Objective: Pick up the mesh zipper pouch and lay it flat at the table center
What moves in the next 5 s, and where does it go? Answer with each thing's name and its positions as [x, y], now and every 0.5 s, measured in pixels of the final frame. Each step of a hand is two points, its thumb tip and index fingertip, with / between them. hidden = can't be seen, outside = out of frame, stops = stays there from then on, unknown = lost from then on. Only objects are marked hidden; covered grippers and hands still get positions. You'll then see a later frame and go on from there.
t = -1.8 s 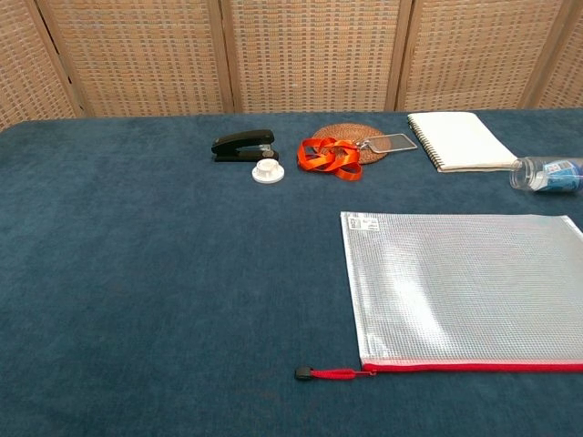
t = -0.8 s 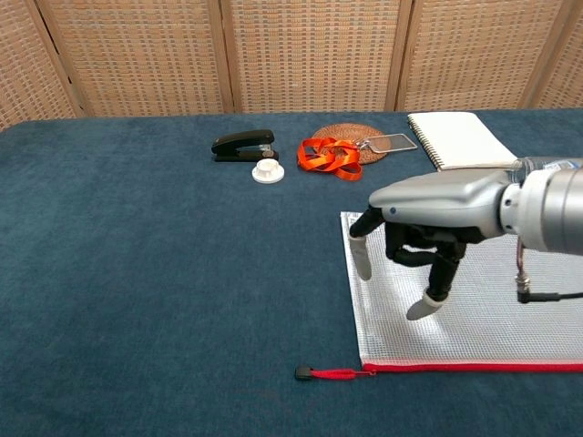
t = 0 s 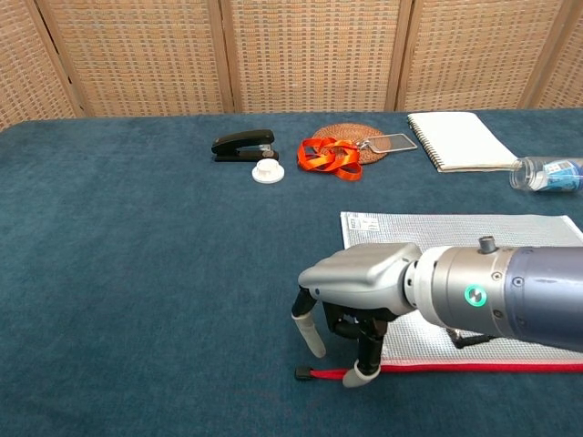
white mesh pouch with red zipper: [479, 292] [479, 292] [479, 292] [479, 292] [479, 292] [478, 287] [467, 281] [433, 292] [404, 302] stops
left robot hand: outside outside outside outside outside outside outside outside outside [39, 149]/[87, 81] [156, 179]/[202, 131]
right robot hand: [345, 383]/[322, 355] [328, 384]/[310, 360] [321, 389]/[309, 367] [319, 386]/[311, 370] [318, 376]/[312, 368] [309, 338]/[303, 331] [275, 261]/[270, 254] [228, 189]/[223, 181] [212, 165]/[208, 155] [245, 156]/[244, 145] [272, 136]/[270, 125]

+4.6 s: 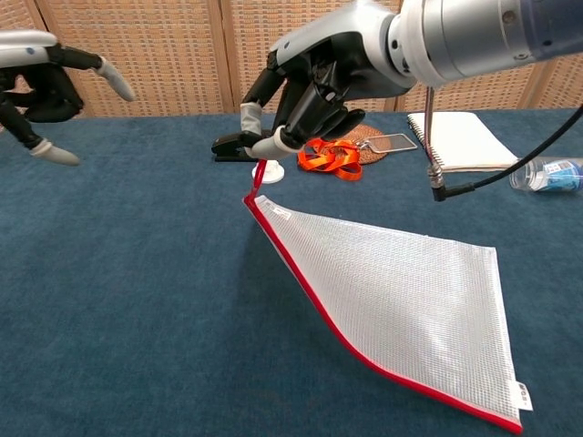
white mesh pouch with red zipper: [406, 300] [407, 300] [408, 300] [409, 300] [410, 301] [411, 301] [411, 301] [411, 301] [412, 300] [410, 288] [392, 263]
left robot hand: [77, 161]/[131, 98] [175, 183]/[219, 139] [225, 196]/[260, 160] [254, 200]/[278, 170] [267, 193]/[282, 174] [275, 187]/[288, 175] [283, 188]/[300, 178] [284, 190]/[293, 180] [289, 184]/[294, 175] [291, 163]/[294, 155] [289, 141]/[291, 133]
right robot hand: [252, 151]/[251, 140] [277, 132]/[275, 121] [289, 127]/[287, 115] [297, 126]/[294, 114] [304, 126]/[302, 114] [310, 127]/[308, 117] [310, 130]/[308, 119] [310, 132]/[308, 121] [319, 132]/[316, 121] [338, 144]/[334, 134] [346, 162]/[341, 151]

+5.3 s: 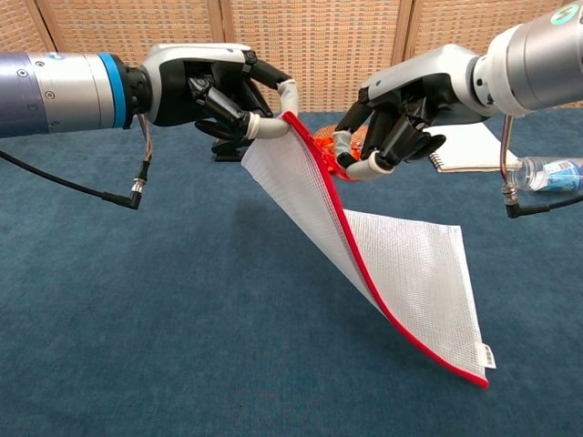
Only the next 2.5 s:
white mesh pouch with red zipper: [378, 247] [339, 187] [293, 136] [272, 116] [265, 126] [274, 197]
left robot hand: [287, 128]/[289, 119] [255, 91]/[256, 82] [202, 48]/[202, 37] [164, 24]/[162, 11] [158, 35]/[175, 10] [90, 43]/[114, 5]
right robot hand: [349, 172]/[343, 161] [385, 170]/[380, 161] [437, 163]/[432, 154] [479, 153]/[475, 144] [506, 164]/[482, 137] [556, 143]/[508, 86]

